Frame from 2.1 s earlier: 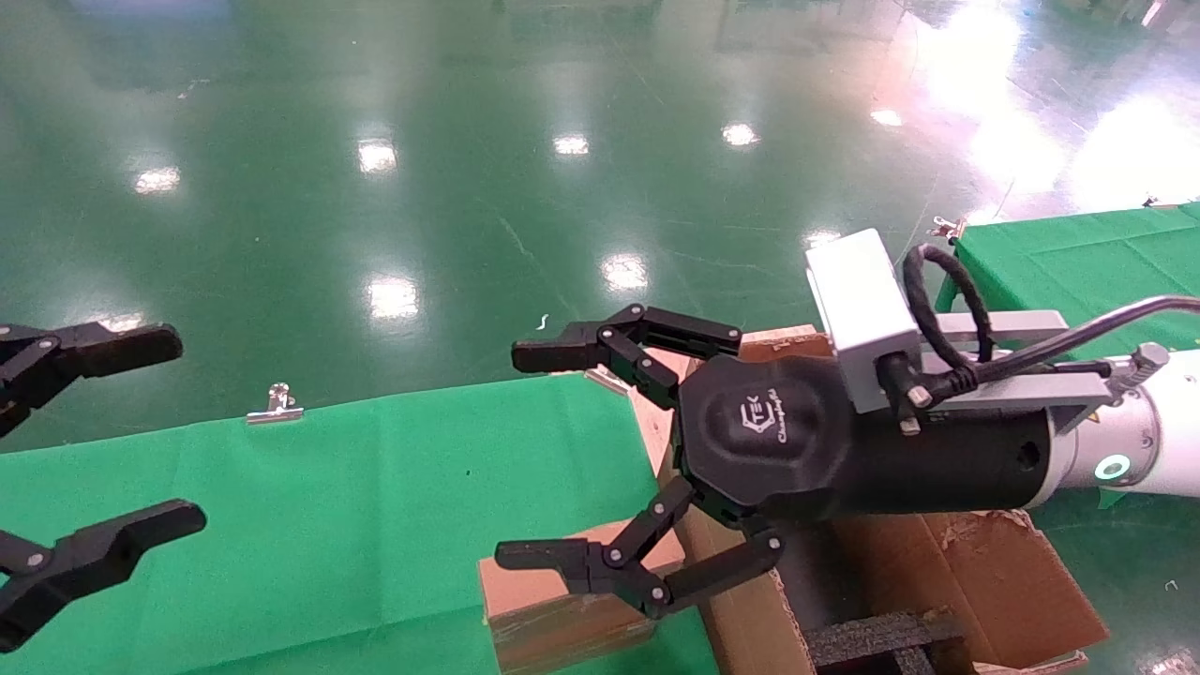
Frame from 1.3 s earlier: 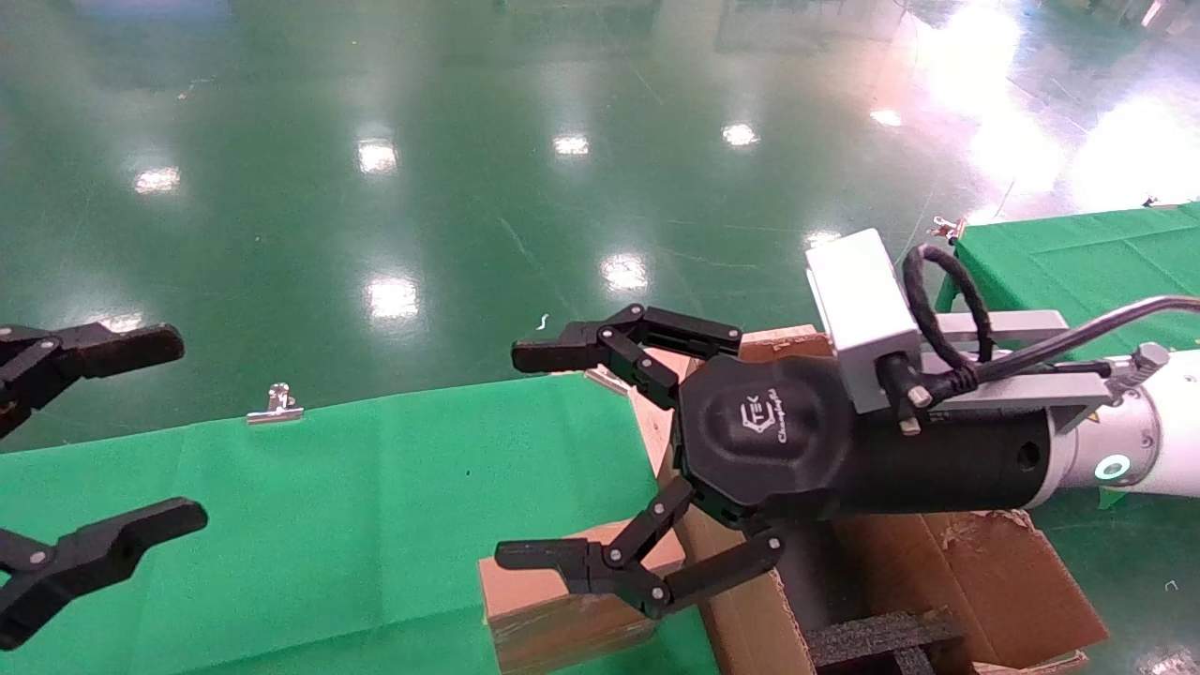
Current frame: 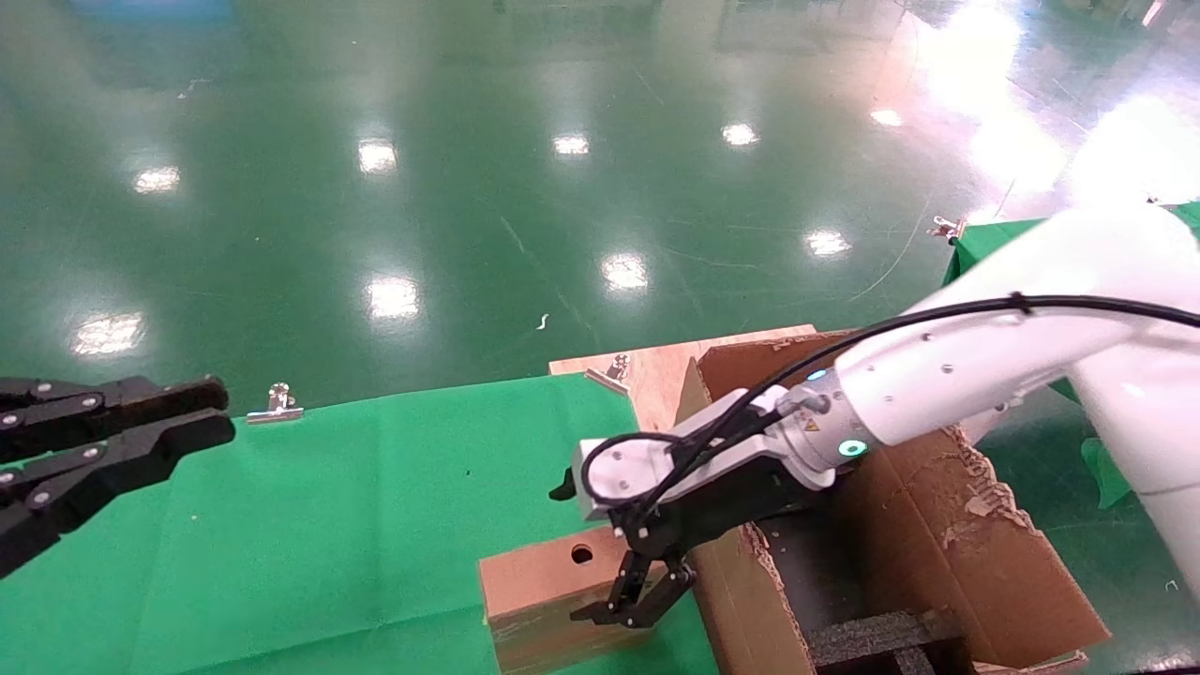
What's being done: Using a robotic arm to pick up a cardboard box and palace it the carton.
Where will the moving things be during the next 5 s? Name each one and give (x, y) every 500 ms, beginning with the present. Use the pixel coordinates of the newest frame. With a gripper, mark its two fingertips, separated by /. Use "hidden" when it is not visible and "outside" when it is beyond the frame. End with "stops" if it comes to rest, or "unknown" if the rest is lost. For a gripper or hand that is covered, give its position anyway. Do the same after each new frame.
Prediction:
small brown cardboard box: (578, 598) (578, 598) (578, 598) (578, 598) (572, 573) (579, 473) (640, 338) (832, 330) (917, 420) (913, 416) (952, 437)
robot's left gripper: (125, 433)/(118, 399) (124, 419)/(122, 411) (124, 424)/(120, 405) (121, 454)/(107, 382) (104, 493)/(79, 359) (91, 511)/(63, 352) stops
robot's right gripper: (581, 601)/(562, 507) (606, 604)/(576, 518) (605, 603)/(576, 521) (596, 595)/(575, 534) (579, 564)/(570, 536) (576, 407)/(571, 385) (662, 304)/(659, 283) (863, 307)/(864, 289) (946, 378)/(948, 362) (947, 389)/(949, 375) (969, 405)/(977, 397)

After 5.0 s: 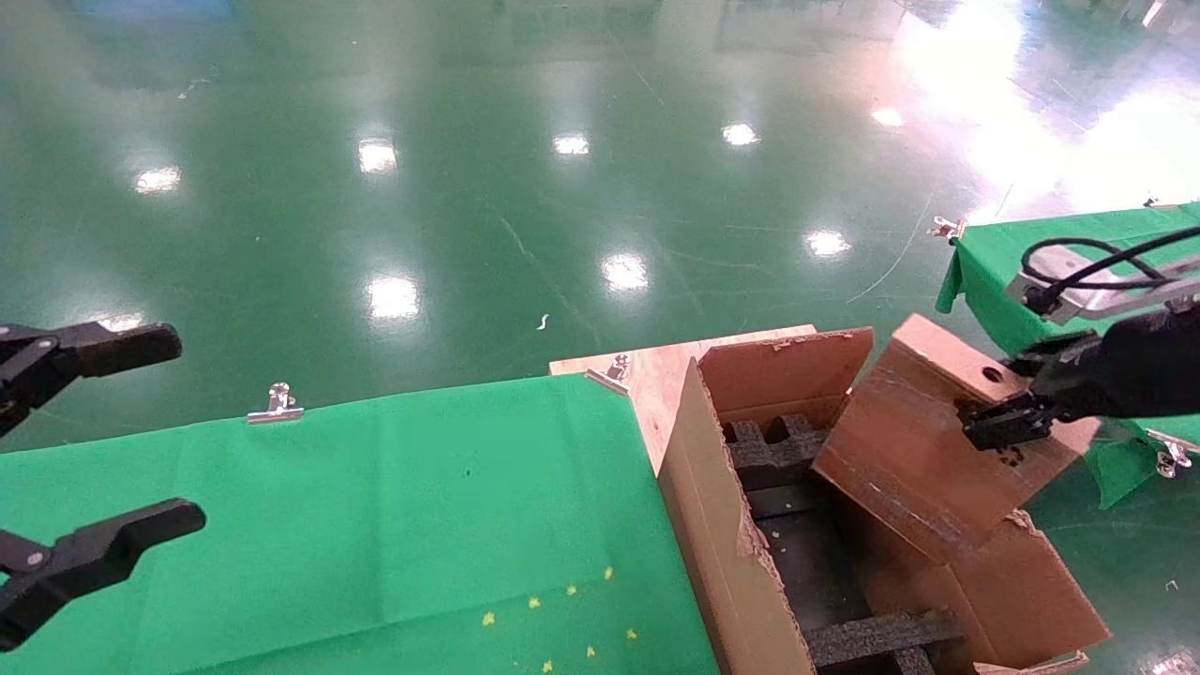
small brown cardboard box: (952, 437) (974, 459) (956, 477) (933, 473) (933, 487) (921, 504) (910, 518) (903, 527) (899, 530) (896, 532) (888, 539)
robot's right gripper: (969, 405)/(977, 397) (981, 426)/(992, 422) (958, 439)/(968, 436) (939, 443)/(949, 441) (936, 459)/(946, 456) (919, 482)/(929, 480) (905, 505)/(914, 502) (894, 519)/(903, 516) (884, 528)/(892, 524) (879, 523)/(891, 518) (866, 497)/(897, 485)

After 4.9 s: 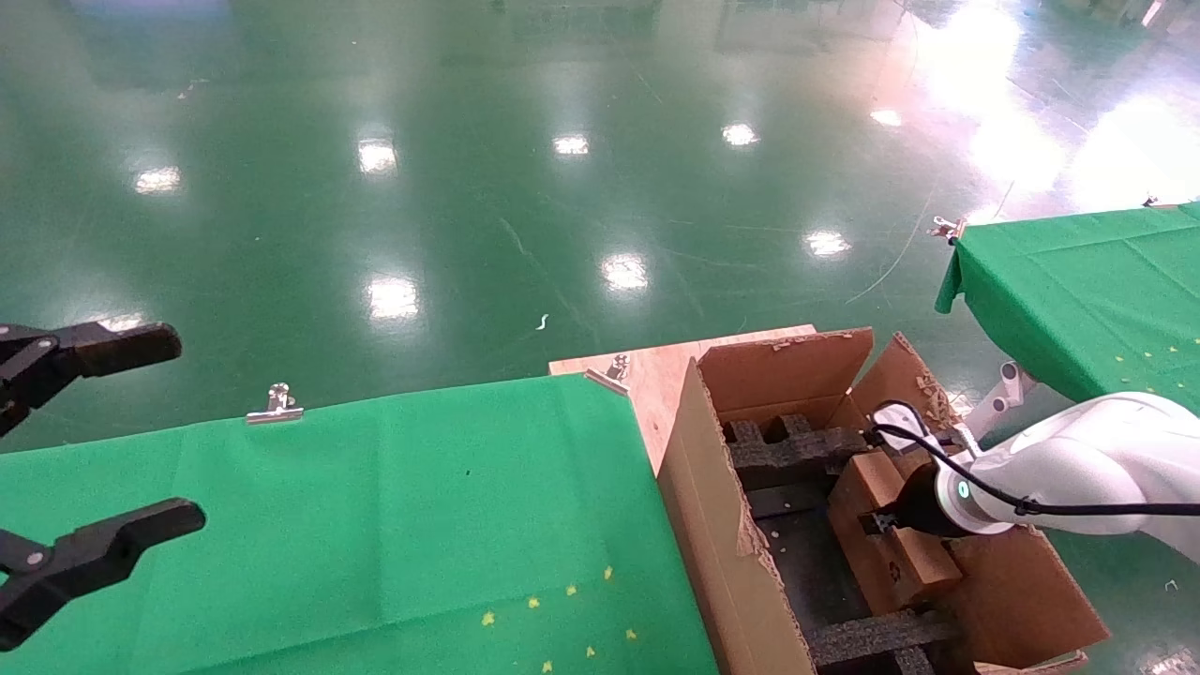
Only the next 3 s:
small brown cardboard box: (893, 534) (870, 557) stops
robot's right gripper: (870, 507)/(896, 496) (825, 421)/(874, 400) (718, 310)/(775, 277) (688, 294)/(745, 259) (648, 348)/(700, 308) (580, 415)/(624, 362) (522, 468)/(554, 388)

